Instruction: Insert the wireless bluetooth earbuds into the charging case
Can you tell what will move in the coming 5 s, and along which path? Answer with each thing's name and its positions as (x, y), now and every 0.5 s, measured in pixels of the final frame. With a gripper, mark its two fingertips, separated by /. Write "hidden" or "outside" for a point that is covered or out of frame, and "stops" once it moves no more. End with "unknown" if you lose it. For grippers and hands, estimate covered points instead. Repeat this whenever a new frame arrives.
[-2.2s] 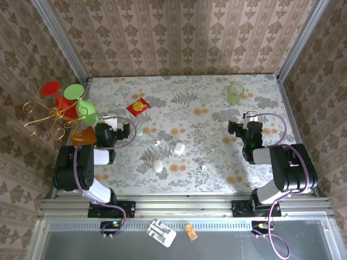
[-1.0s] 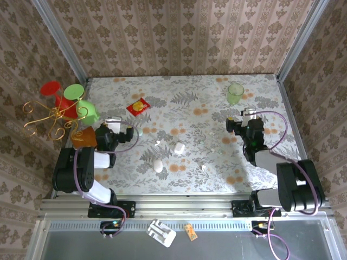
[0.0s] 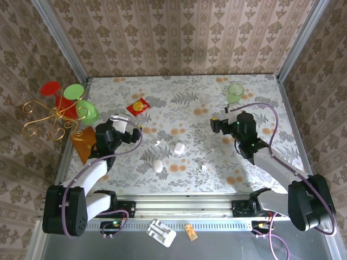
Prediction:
white charging case: (179, 148) (179, 148) hidden hidden hidden hidden (180, 139) (181, 144) (187, 154) hidden (189, 156)
robot's left gripper: (120, 119)/(138, 125) (135, 112)/(152, 119) (131, 112)/(149, 118) (127, 115)/(146, 120) (128, 116)/(146, 121) (137, 112)/(153, 117) (157, 126)/(165, 126) (171, 133)/(176, 132) (164, 128)/(171, 127) (152, 122)/(163, 124) (149, 121)/(161, 125)
robot's right gripper: (214, 118)/(233, 112) (184, 138)/(200, 131) (172, 146)/(187, 145) (174, 150)/(186, 150) (177, 149)/(185, 148) (185, 144)/(190, 140) (181, 141)/(185, 135) (180, 139)/(183, 133) (179, 133)/(183, 127) (183, 153)/(195, 142) (191, 158)/(194, 143)

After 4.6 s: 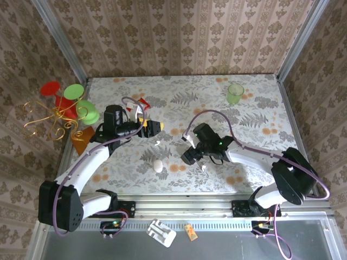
white charging case: hidden (189, 156) (188, 153) (187, 151) (187, 148) (187, 146) (187, 144) (186, 145) (186, 146) (184, 142) (182, 138)
robot's left gripper: (151, 122)/(162, 124) (149, 120)/(161, 125) (148, 122)/(160, 127) (147, 122)/(160, 128) (158, 121)/(167, 139) (176, 127)/(176, 149) (184, 133)/(181, 148) (187, 138)/(185, 146) (189, 142)/(187, 146) (185, 137)/(185, 140) (181, 131)/(181, 135)
robot's right gripper: (184, 156)/(194, 144) (191, 159)/(194, 144) (190, 159)/(190, 148) (190, 156)/(190, 149) (187, 140)/(188, 134) (189, 144)/(189, 138) (190, 148)/(189, 143) (190, 149)/(189, 144) (191, 149)/(190, 144) (191, 148)/(191, 136) (193, 139)/(195, 125)

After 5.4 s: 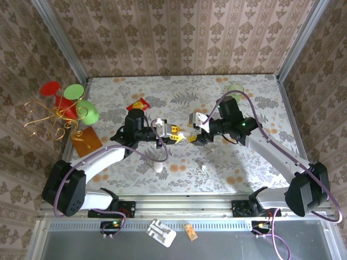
white charging case: (181, 135) (183, 132) (182, 128) (180, 132) (179, 133) (179, 133) (180, 134) (180, 135) (179, 134) (177, 129) (173, 123)
robot's left gripper: (182, 133)/(182, 136) (181, 130)/(181, 134) (169, 120)/(177, 137) (172, 121)/(179, 140) (177, 129)/(179, 138) (179, 133)/(180, 139) (181, 135)/(181, 139) (181, 135)/(181, 138) (180, 135)/(181, 139) (180, 135)/(181, 138) (177, 125)/(178, 128)
robot's right gripper: (188, 138)/(188, 126) (187, 135)/(187, 131) (185, 129)/(186, 126) (183, 137)/(183, 134) (183, 137)/(183, 134) (183, 138)/(183, 135) (184, 139)/(184, 136) (185, 140)/(185, 131) (186, 131)/(190, 119) (188, 129)/(195, 114) (206, 121)/(220, 118)

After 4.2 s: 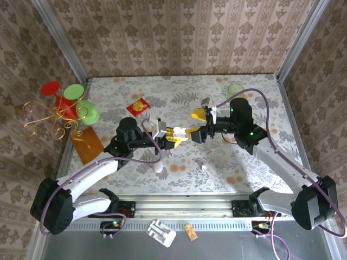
white charging case: (179, 133) (175, 127) (171, 120) (169, 116) stops
white earbud: (204, 168) (204, 168) (204, 168) (204, 168) hidden hidden hidden hidden (197, 165) hidden hidden
robot's left gripper: (180, 136)/(181, 139) (180, 132)/(181, 135) (174, 122)/(176, 125) (168, 118)/(170, 121) stops
robot's right gripper: (186, 130)/(192, 116) (193, 124)/(203, 111) (208, 131)/(222, 130) (202, 158)/(212, 158) (201, 167)/(206, 167) (200, 164)/(204, 165) (199, 158)/(207, 160) (194, 158)/(198, 158) (195, 159)/(199, 159) (191, 163)/(202, 161) (199, 165)/(207, 163)

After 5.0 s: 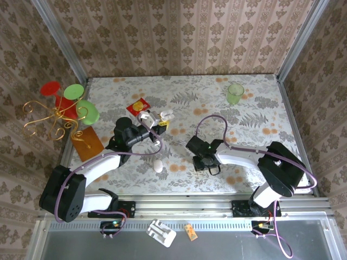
robot's right gripper: (199, 165)/(207, 163) (207, 157)/(216, 156) (201, 161)/(210, 161) (199, 162)/(207, 160) (191, 161)/(199, 159) (203, 159)/(209, 161) (201, 159)/(206, 161) (197, 161)/(203, 163) (189, 151)/(194, 153) (189, 159)/(197, 161) (190, 161)/(197, 163)

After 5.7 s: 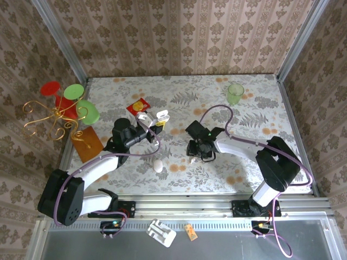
white charging case: (163, 116) (162, 117) (162, 117) (162, 118) (165, 119) (166, 120) (166, 120) (166, 120) (166, 120) (167, 120) (171, 122)
white earbud: (192, 160) (193, 160) (193, 160) (193, 160) (194, 160) (194, 160) (194, 160) (194, 160) (195, 160) (197, 156) (200, 142)
robot's left gripper: (162, 119)/(164, 121) (161, 120)/(164, 123) (161, 120)/(163, 122) (161, 120)/(163, 122) (163, 120)/(165, 123) (166, 122)/(168, 125) (166, 123)/(168, 125) (165, 122)/(167, 125) (165, 122)/(167, 125) (165, 122)/(167, 124) (172, 125)/(174, 128)
robot's right gripper: (191, 153)/(199, 154) (192, 155)/(199, 157) (190, 157)/(197, 160) (192, 159)/(196, 160) (194, 154)/(199, 155) (194, 150)/(201, 152) (192, 160)/(198, 161) (191, 157)/(197, 158) (194, 158)/(198, 159) (196, 154)/(200, 155) (200, 134)/(204, 135)

